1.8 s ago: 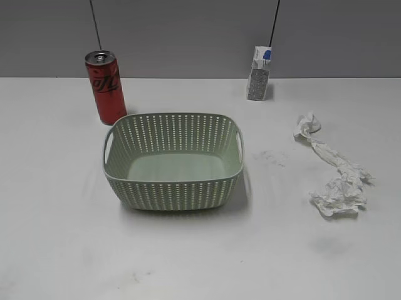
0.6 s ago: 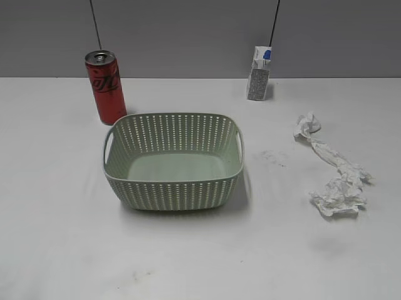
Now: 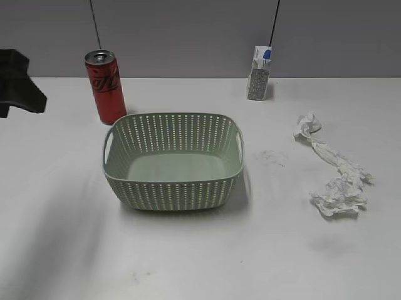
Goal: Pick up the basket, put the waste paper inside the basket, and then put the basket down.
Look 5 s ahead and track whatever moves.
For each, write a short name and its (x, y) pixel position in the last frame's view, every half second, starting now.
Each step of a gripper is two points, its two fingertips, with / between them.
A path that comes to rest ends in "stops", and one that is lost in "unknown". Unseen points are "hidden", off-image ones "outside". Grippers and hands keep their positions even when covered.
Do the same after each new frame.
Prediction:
green perforated plastic basket: (174, 161) (174, 161) (176, 165) (178, 156) (174, 138) (169, 138) (167, 140) stops
crumpled white paper wad: (338, 198) (338, 198) (338, 198) (338, 198) (338, 198) (338, 198) (341, 198) (303, 157) (215, 90) (176, 150) (174, 150)
long twisted white paper: (341, 164) (341, 164) (341, 164) (341, 164) (341, 164) (341, 164) (341, 164) (341, 164) (341, 164) (342, 161) (342, 146)
robot's left gripper: (1, 111)/(33, 111) (98, 148)/(124, 152) (119, 171)/(130, 172) (124, 165)/(124, 165) (116, 135)/(116, 135) (114, 133)/(114, 133) (112, 137)/(112, 137) stops
robot's right gripper: outside outside outside outside outside (358, 188)/(387, 182) (329, 205)/(352, 195) (324, 167)/(326, 167) (209, 90)/(213, 87) (228, 98)/(260, 79) (333, 150)/(366, 143)

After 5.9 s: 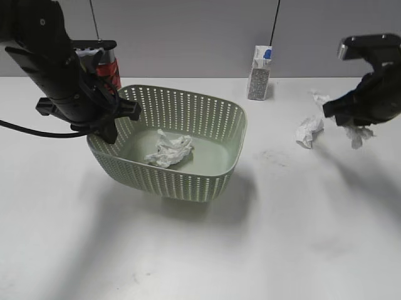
green perforated plastic basket: (168, 142) (168, 142) (168, 142) (168, 142) (168, 142) (170, 141) (177, 135) (186, 124) (186, 124) stops
crumpled white paper wad: (170, 149) (170, 147) (170, 145) (170, 143) (170, 144) (172, 143) (178, 139) (187, 130) (193, 129) (199, 129) (205, 129)
long twisted white paper: (343, 119) (289, 130) (234, 142) (199, 149) (199, 149) (201, 147) (207, 139) (212, 127) (216, 128) (220, 130) (224, 132)
small crumpled white paper: (309, 131) (309, 131) (309, 131) (307, 131) (305, 133) hidden (191, 118) (174, 137) (178, 138) (184, 138) (190, 138)
robot's left gripper: (112, 139)/(112, 139) (113, 138)/(113, 138) (113, 138)/(113, 138) (112, 138)/(112, 138) (112, 139)/(112, 139) (112, 139)/(112, 139) (120, 138)/(120, 138) (130, 132)/(130, 132) (138, 146)/(144, 146) (96, 127)/(132, 124) outside/(36, 103)
robot's right gripper: (342, 123)/(343, 123) (227, 77)/(229, 76) (208, 96)/(241, 81) (301, 103)/(330, 99) (297, 134)/(319, 129) (300, 67)/(300, 67) (196, 97)/(215, 86) (243, 94)/(275, 79) (358, 82)/(396, 71) outside outside

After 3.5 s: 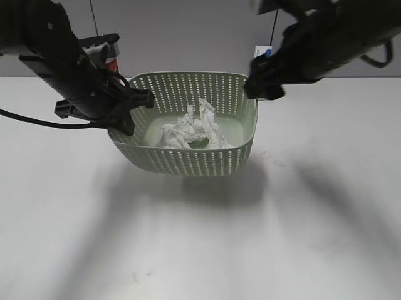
green perforated plastic basket: (186, 123) (186, 124) (187, 126) (187, 127) (187, 128) (188, 129) (188, 131) (188, 132) (189, 133) stops
crumpled white paper wad: (187, 129) (193, 129) (199, 129) (205, 129) (211, 128) (217, 128) (223, 128) (229, 128) (234, 127) (240, 127) (246, 127)
long twisted white paper: (212, 127) (216, 128) (220, 130) (224, 132) (228, 133) (232, 135) (236, 137) (240, 138) (244, 140) (248, 142) (252, 143)
small crumpled white paper: (173, 137) (179, 138) (184, 138) (190, 138) (196, 138) (201, 138) (207, 139) (213, 139) (218, 139) (224, 139) (230, 139)
robot's left gripper: (131, 132)/(131, 132) (137, 146)/(144, 146) (94, 125)/(130, 122) outside/(32, 103) outside outside outside stops
robot's right gripper: (250, 92)/(283, 78) (360, 84)/(398, 72) outside outside outside stops

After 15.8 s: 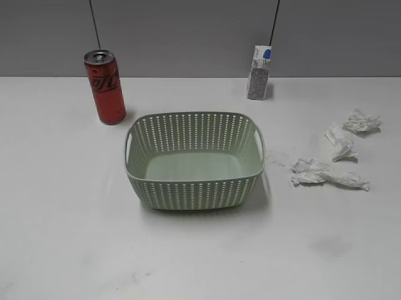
robot's left gripper: outside outside outside outside outside outside outside outside outside (12, 66)/(50, 71) (108, 112)/(137, 117)

